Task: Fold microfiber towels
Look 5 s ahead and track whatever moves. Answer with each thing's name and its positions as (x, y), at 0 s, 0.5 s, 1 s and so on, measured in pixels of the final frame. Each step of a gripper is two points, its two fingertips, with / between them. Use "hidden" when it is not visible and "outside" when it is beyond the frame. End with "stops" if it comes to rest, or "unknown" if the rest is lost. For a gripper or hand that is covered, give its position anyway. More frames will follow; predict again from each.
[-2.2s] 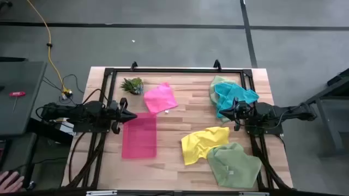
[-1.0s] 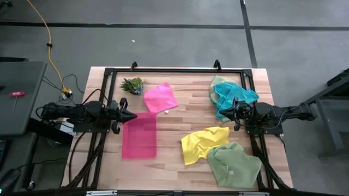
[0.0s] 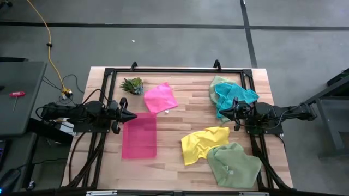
robot's left gripper: (138, 117)/(137, 117) (138, 117)/(137, 117) (138, 117)/(137, 117) (138, 117)/(137, 117) (138, 117)/(137, 117) (133, 112)/(133, 112) (139, 98)/(139, 98) (158, 95)/(158, 95) stops
robot's right gripper: (219, 112)/(219, 112) (219, 112)/(219, 112) (219, 112)/(219, 112) (219, 112)/(219, 112) (219, 111)/(219, 111) (238, 84)/(238, 84) (227, 86)/(227, 86) (224, 87)/(227, 86) (232, 87)/(239, 87) (232, 82)/(239, 84) (233, 84)/(239, 86)

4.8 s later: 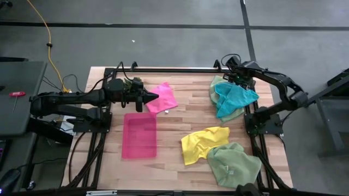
teal microfiber towel: (233, 98) (233, 98) (233, 98) (233, 97) (227, 97) (212, 105) (197, 114) (189, 116) (191, 113) stops
robot's left gripper: (159, 96)/(159, 96) (159, 96)/(159, 96) (159, 96)/(159, 96) (159, 95)/(159, 95) (159, 89)/(159, 89) (170, 91)/(171, 94) (182, 103)/(182, 109) (180, 116)/(180, 123) (183, 122)/(183, 129) (191, 125)/(190, 131) (189, 124)/(188, 130)
robot's right gripper: (234, 83)/(240, 85) (234, 85)/(241, 87) (235, 87)/(242, 88) (239, 83)/(239, 83) (224, 75)/(224, 75) (197, 88)/(197, 88) (194, 106)/(194, 106) (197, 97)/(197, 97) (194, 94)/(194, 94) (191, 93)/(191, 93) (190, 92)/(190, 92)

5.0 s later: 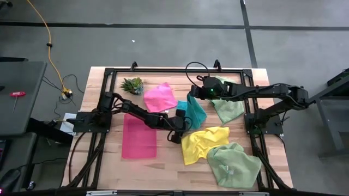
robot's left gripper: (189, 124)/(188, 130) (186, 126)/(186, 126) (182, 118)/(182, 118) (192, 120)/(193, 120) (196, 117)/(199, 122) (190, 113)/(194, 119) (178, 105)/(179, 111) (179, 112)/(182, 118) (175, 113)/(178, 118) (172, 113)/(176, 117) (172, 115)/(175, 119)
robot's right gripper: (190, 92)/(190, 92) (190, 94)/(190, 94) (193, 95)/(193, 95) (195, 96)/(195, 96) (195, 95)/(195, 95) stops

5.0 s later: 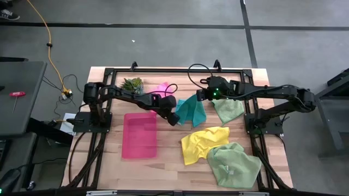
teal microfiber towel: (190, 110) (190, 104) (189, 97) (189, 84) (191, 79) (189, 90) (184, 107) (183, 118) (192, 97) (188, 82) (186, 89)
robot's left gripper: (172, 115)/(175, 119) (173, 118)/(174, 119) (173, 99)/(173, 99) (169, 68)/(169, 68) (166, 59)/(166, 59) (167, 90)/(167, 90) (164, 120)/(164, 120) (165, 130)/(165, 130) (169, 86)/(169, 86) (163, 71)/(163, 71) (166, 109)/(166, 109)
robot's right gripper: (197, 93)/(197, 93) (197, 93)/(197, 93) (199, 89)/(199, 89) (211, 72)/(211, 72) (212, 68)/(212, 68) (206, 85)/(206, 85) (202, 117)/(202, 117) (205, 130)/(205, 130) (210, 79)/(210, 79) (211, 70)/(211, 70) (208, 102)/(208, 102)

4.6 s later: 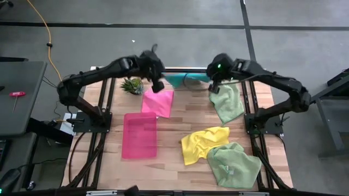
teal microfiber towel: (187, 79) (186, 92) (185, 104) (185, 113) (186, 112) stops
robot's left gripper: (164, 77)/(164, 77) (165, 115)/(165, 115) (162, 134)/(162, 134) (165, 115)/(165, 115) (167, 107)/(167, 107) (168, 103)/(168, 103) (167, 96)/(169, 99) (172, 101)/(174, 106) (172, 103)/(173, 107) (171, 104)/(173, 109) (186, 98)/(187, 103)
robot's right gripper: (210, 77)/(210, 77) (207, 107)/(207, 107) (205, 128)/(205, 128) (205, 112)/(205, 112) (208, 104)/(208, 104) (208, 104)/(208, 104) (208, 104)/(208, 104) (208, 104)/(209, 103) (207, 100)/(212, 97) (214, 97)/(219, 93) (212, 101)/(216, 98)

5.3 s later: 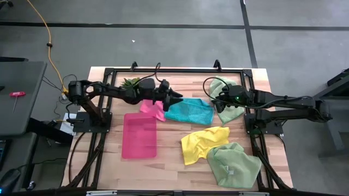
teal microfiber towel: (189, 111) (189, 111) (189, 111) (189, 111) (189, 111) (189, 111) (189, 111) (189, 111) (188, 110) (184, 107) (183, 106)
robot's left gripper: (182, 97)/(183, 100) (176, 105)/(176, 108) (171, 100)/(172, 105) (172, 97)/(174, 101) (172, 99)/(173, 102) (171, 96)/(172, 99) (171, 97)/(173, 102) (172, 101)/(172, 103) (172, 97)/(172, 97) (165, 94)/(165, 94) (164, 95)/(164, 95)
robot's right gripper: (212, 101)/(215, 98) (211, 106)/(215, 104) (208, 109)/(212, 107) (208, 105)/(212, 103) (208, 105)/(212, 103) (208, 104)/(212, 102) (208, 104)/(212, 102) stops

